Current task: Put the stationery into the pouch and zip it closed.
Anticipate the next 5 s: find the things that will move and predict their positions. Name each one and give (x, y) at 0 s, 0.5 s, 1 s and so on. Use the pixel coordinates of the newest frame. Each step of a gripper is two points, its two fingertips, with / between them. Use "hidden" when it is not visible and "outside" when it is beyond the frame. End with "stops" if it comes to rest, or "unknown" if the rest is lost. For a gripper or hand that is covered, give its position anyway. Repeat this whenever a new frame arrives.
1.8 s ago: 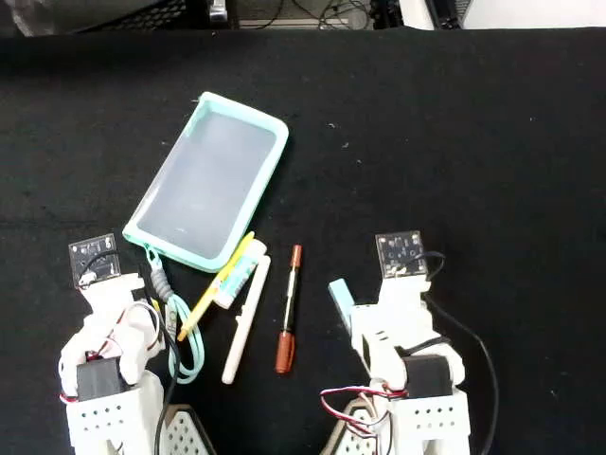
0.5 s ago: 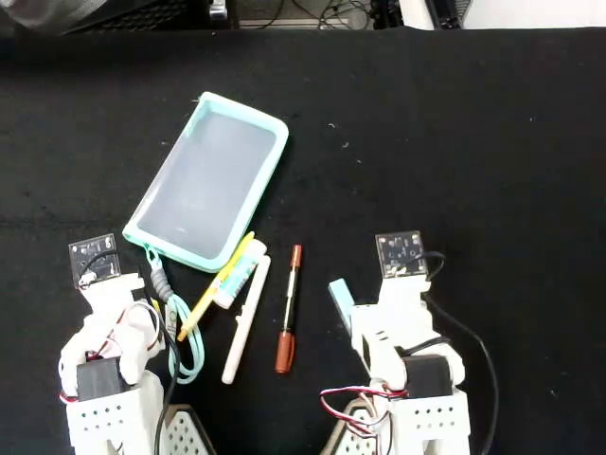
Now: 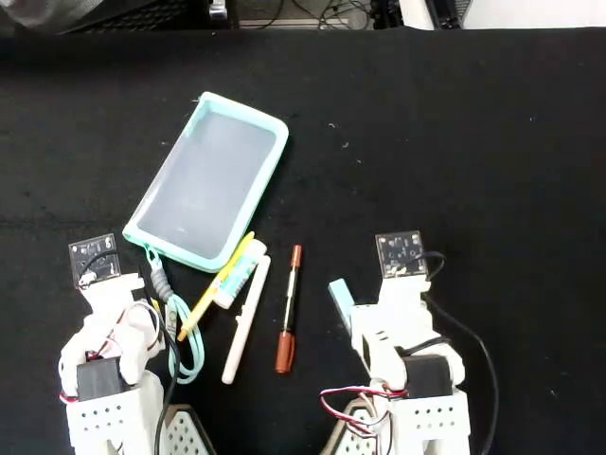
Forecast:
mint translucent zip pouch: (207, 182) (207, 182) (207, 182) (207, 182) (207, 182) (220, 169) (232, 156) (243, 145) (246, 143) (246, 144) (244, 148)
left gripper: (135, 297)/(148, 295) (89, 314)/(100, 308) (55, 343)/(63, 335) (53, 345)/(62, 337) (26, 341)/(34, 332) (32, 343)/(41, 333) (37, 345)/(47, 334) (42, 346)/(52, 335) stops
right gripper: (381, 305)/(392, 303) (381, 305)/(392, 303) (364, 223)/(402, 225) (291, 201)/(339, 190) (220, 227)/(254, 201) (231, 225)/(262, 201) (243, 223)/(269, 200) (242, 225)/(267, 202) (198, 243)/(228, 217) (178, 260)/(211, 244) (191, 257)/(214, 242)

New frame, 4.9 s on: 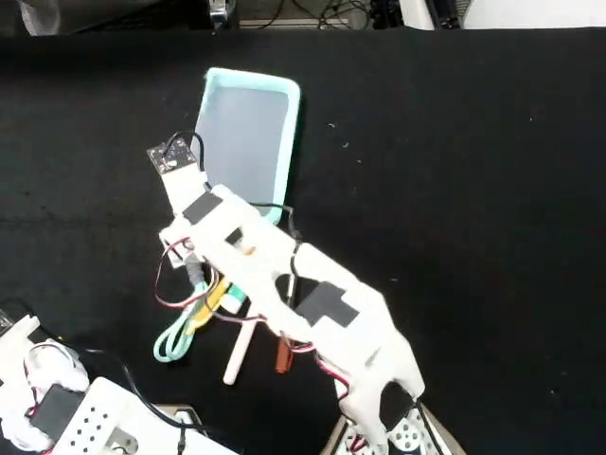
mint translucent zip pouch: (244, 147) (243, 150) (239, 158) (239, 166) (244, 167) (241, 167) (238, 166) (229, 170) (215, 177) (202, 184) (202, 183)
white pen: (250, 320) (258, 324) (264, 327) stops
yellow pen: (223, 283) (234, 293) (242, 299) stops
green and white glue stick: (246, 278) (254, 281) (261, 284) stops
left gripper: (42, 346)/(52, 335) (42, 346)/(52, 335) (46, 329)/(62, 319) (69, 267)/(101, 257) (115, 214)/(160, 203) (147, 210)/(195, 206) (150, 201)/(187, 198) (148, 197)/(175, 195) (141, 198)/(160, 195) (135, 198)/(146, 194) (138, 192)/(145, 188)
right gripper: (187, 256)/(212, 241) (203, 261)/(219, 249) (211, 257)/(222, 246) (210, 235)/(221, 226) (212, 223)/(223, 213) (211, 224)/(221, 215) (210, 225)/(220, 216) (223, 215)/(234, 206) (247, 198)/(258, 190) (271, 181)/(282, 173) (281, 176)/(293, 168)

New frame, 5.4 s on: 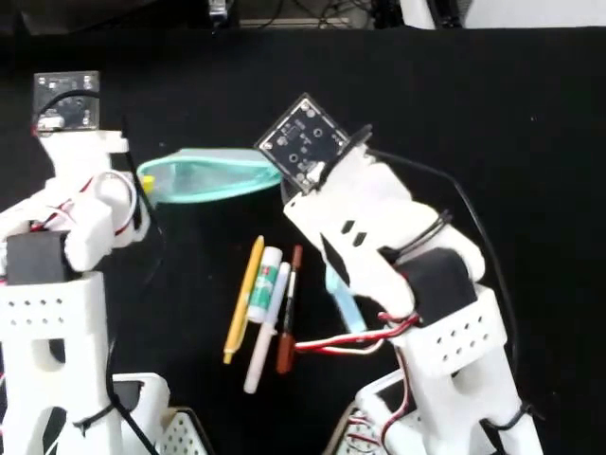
mint translucent zip pouch: (209, 177) (213, 180) (195, 196) (201, 198) (186, 183) (182, 181) (182, 181) (182, 181) (182, 181) (182, 181) (187, 184)
light blue eraser: (347, 307) (347, 307) (347, 307) hidden (347, 307) hidden (347, 307) (347, 307) (347, 309) (348, 308) (327, 276)
left gripper: (145, 185)/(152, 180) (151, 191)/(158, 187) (121, 197)/(129, 193) (133, 200)/(140, 196) (121, 198)/(129, 195) (121, 200)/(129, 196) (121, 200)/(129, 196) (121, 200)/(129, 196) (121, 200)/(129, 196) (122, 201)/(130, 197) (128, 200)/(135, 196)
right gripper: (283, 178)/(294, 171) (283, 178)/(294, 171) (280, 189)/(299, 175) (276, 236)/(321, 198) (286, 268)/(321, 244) (265, 289)/(292, 263) (291, 253)/(319, 234) (315, 282)/(347, 264) (326, 299)/(354, 283) (330, 296)/(351, 283) (307, 265)/(326, 251)

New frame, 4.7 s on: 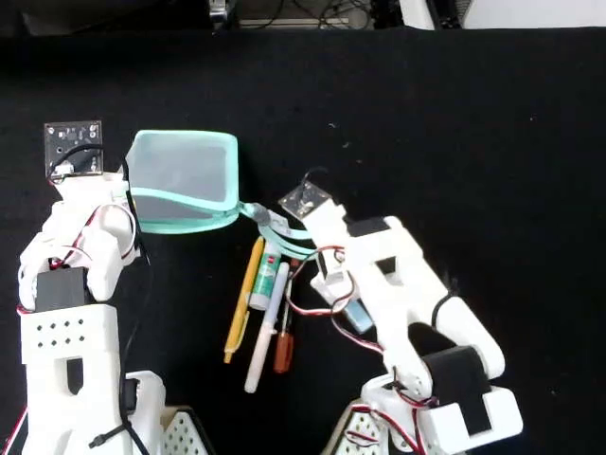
mint translucent zip pouch: (182, 181) (191, 186) (198, 191) (197, 195) (196, 193) (190, 192) (189, 190) (189, 188) (190, 192) (190, 192) (185, 193)
light blue eraser: (348, 307) (312, 254) (279, 213) (253, 205) (205, 174) (184, 193) (184, 185) (174, 176) (168, 187) (168, 187) (163, 188)
left gripper: (123, 201)/(131, 197) (130, 199)/(138, 195) (136, 194)/(144, 190) (136, 180)/(144, 176) (134, 178)/(141, 174) (127, 177)/(134, 173) (125, 177)/(133, 173) (125, 176)/(132, 172) (126, 176)/(134, 173) (126, 176)/(134, 173) (121, 177)/(128, 174)
right gripper: (329, 294)/(347, 282) (292, 246)/(312, 230) (258, 210)/(279, 188) (230, 206)/(253, 178) (184, 175)/(204, 150) (163, 194)/(182, 169) (163, 185)/(181, 161) (169, 174)/(188, 145) (225, 171)/(247, 145) (286, 194)/(304, 183) (294, 257)/(316, 245)

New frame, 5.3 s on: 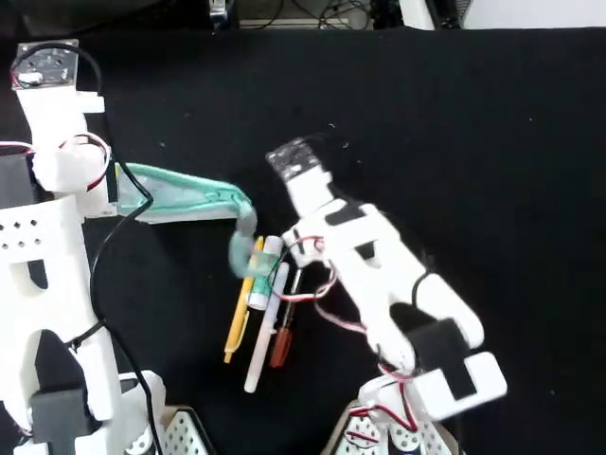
red-capped marker: (291, 306) (293, 309) (293, 309) (297, 308) (304, 307) (312, 305) (331, 303) (344, 304) (324, 264) (288, 198) (224, 200)
right gripper: (295, 254)/(316, 244) (294, 266)/(317, 255) (294, 276)/(318, 265) (297, 276)/(317, 266) (293, 271)/(309, 263) (289, 266)/(302, 260) (301, 261)/(313, 255) (311, 260)/(322, 254) (291, 229)/(305, 219) (258, 176)/(274, 161) (197, 192)/(212, 172)

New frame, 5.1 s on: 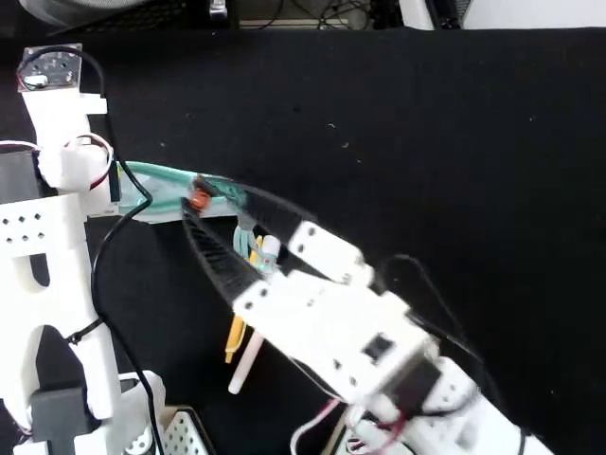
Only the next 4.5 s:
mint translucent zip pouch: (179, 194) (179, 197) (184, 200) (186, 200) (186, 202) (187, 202) (187, 203) (187, 199) (187, 205) (187, 209)
light blue eraser: (157, 190) hidden hidden hidden hidden hidden hidden hidden (165, 212) (165, 214)
red-capped marker: (210, 204) (163, 201) hidden hidden hidden hidden hidden hidden (189, 213) (189, 216)
left gripper: (113, 179)/(120, 175) (113, 179)/(120, 175) (121, 182)/(129, 178) (124, 183)/(131, 179) stops
right gripper: (184, 199)/(198, 178) (138, 203)/(150, 185) (237, 201)/(274, 152) (310, 245)/(352, 215) (298, 275)/(331, 254) (287, 283)/(316, 263) (281, 288)/(308, 268) (269, 279)/(296, 260) (268, 289)/(295, 271) (281, 300)/(302, 283)

